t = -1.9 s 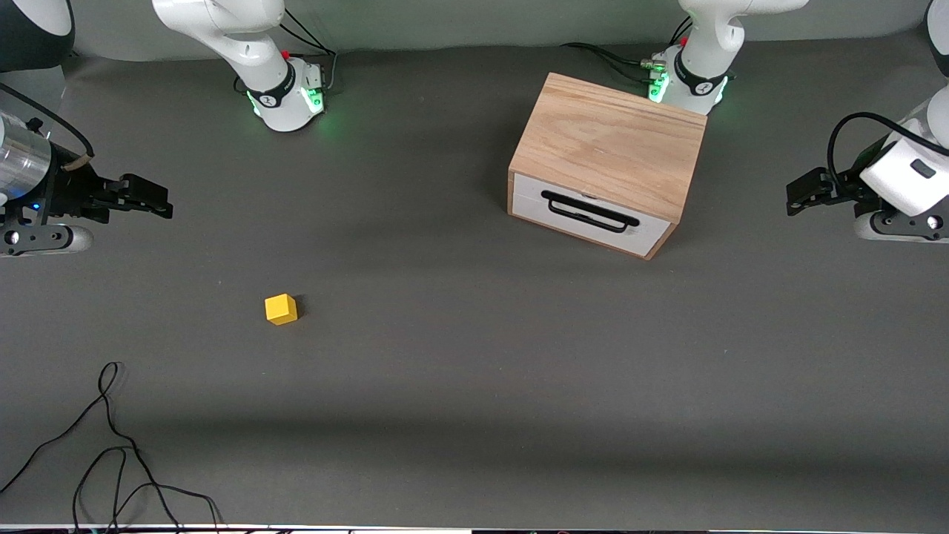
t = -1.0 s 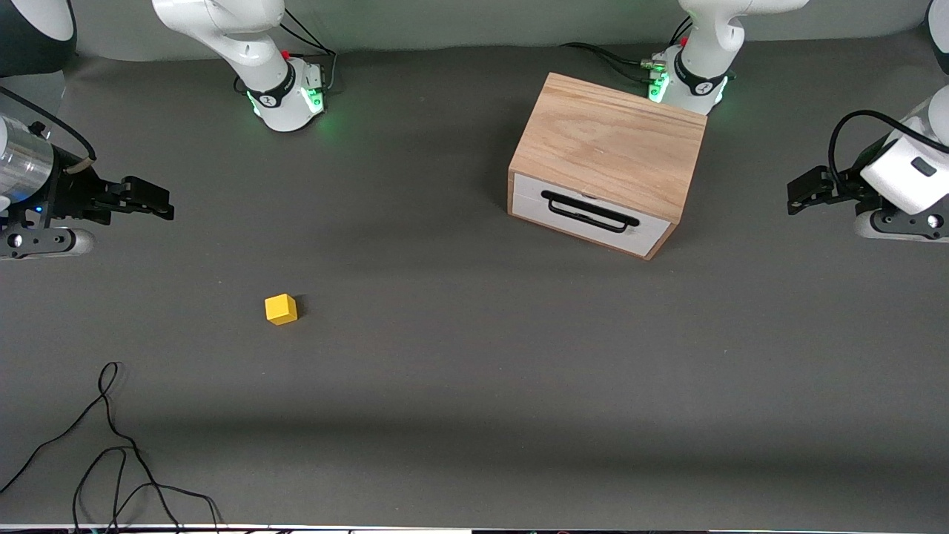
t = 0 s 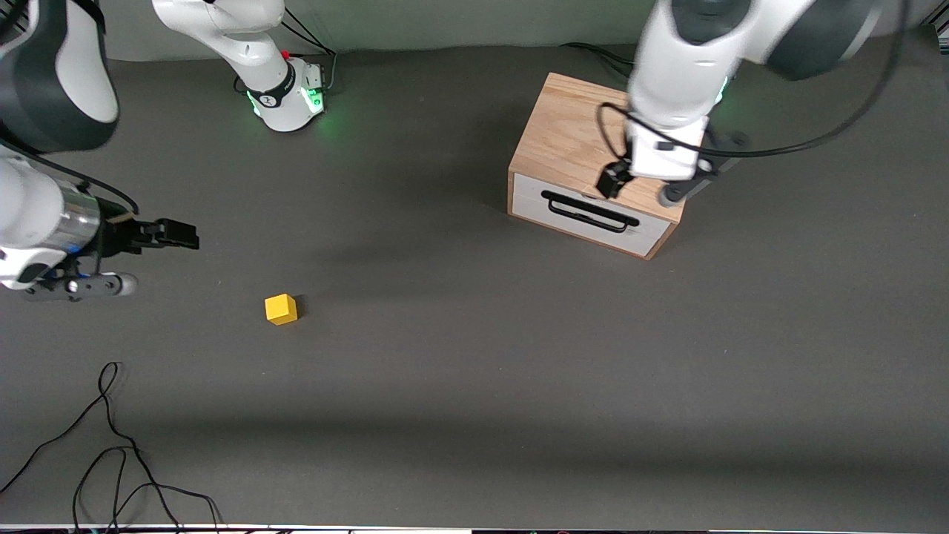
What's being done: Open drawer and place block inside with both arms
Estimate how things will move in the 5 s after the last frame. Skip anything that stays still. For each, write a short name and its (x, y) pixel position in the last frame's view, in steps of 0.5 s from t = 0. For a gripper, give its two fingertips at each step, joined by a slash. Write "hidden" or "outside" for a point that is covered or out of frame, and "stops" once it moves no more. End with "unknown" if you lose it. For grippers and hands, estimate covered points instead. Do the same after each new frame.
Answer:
yellow block: (280, 309) (280, 309) (280, 309) (280, 309) (280, 309) (280, 309) (266, 310) (212, 281) (157, 240) stops
white-fronted wooden drawer: (602, 177) (602, 177) (602, 177) (602, 177) (602, 177) (602, 177) (602, 177) (600, 180) (597, 191) (590, 209) (584, 224)
robot's left gripper: (615, 194)/(658, 160) (572, 203)/(597, 158) (570, 230)/(591, 188) (571, 243)/(591, 203) (571, 247)/(591, 209) (570, 251)/(589, 214) (570, 256)/(590, 219) (567, 262)/(586, 225) (566, 279)/(583, 240) (554, 305)/(572, 266) (549, 319)/(566, 280)
robot's right gripper: (141, 247)/(194, 243) (187, 274)/(233, 269) (223, 289)/(264, 284) (245, 304)/(283, 299) (259, 315)/(295, 310) (271, 317)/(293, 314) (263, 320)/(285, 317) (204, 287)/(231, 283) (145, 245)/(178, 239) stops

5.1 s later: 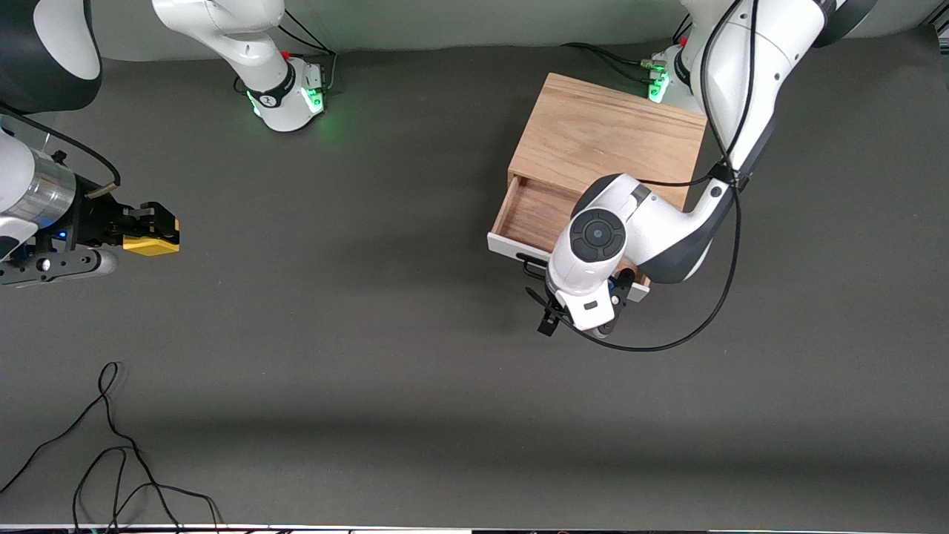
yellow block: (151, 237) (157, 236) (208, 233) (292, 235) (429, 243) (514, 224) (538, 227) stops
robot's left gripper: (547, 323)/(565, 285) (544, 335)/(561, 296) (571, 353)/(590, 312) (709, 307)/(747, 270) (780, 264)/(830, 242) (825, 232)/(885, 223) (810, 222)/(874, 221) (803, 222)/(868, 223) stops
robot's right gripper: (143, 244)/(175, 239) (149, 243)/(182, 238) (200, 237)/(233, 234) (282, 238)/(313, 240) (414, 241)/(444, 248) (501, 222)/(527, 231) (527, 227)/(551, 236) (529, 228)/(551, 238) (524, 228)/(554, 242) (526, 223)/(564, 239) (487, 195)/(533, 210)

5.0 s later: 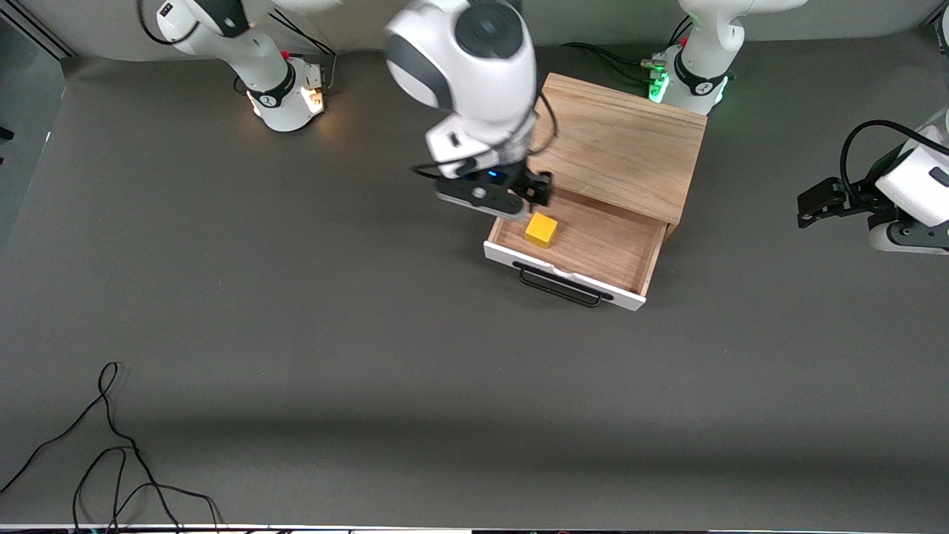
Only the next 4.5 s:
robot's right gripper: (482, 194)/(529, 208) (343, 172)/(404, 176) (150, 177)/(218, 171) (41, 222)/(106, 215) (102, 267)/(157, 258) (109, 235)/(163, 226) (97, 236)/(150, 229) (75, 237)/(128, 233) stops

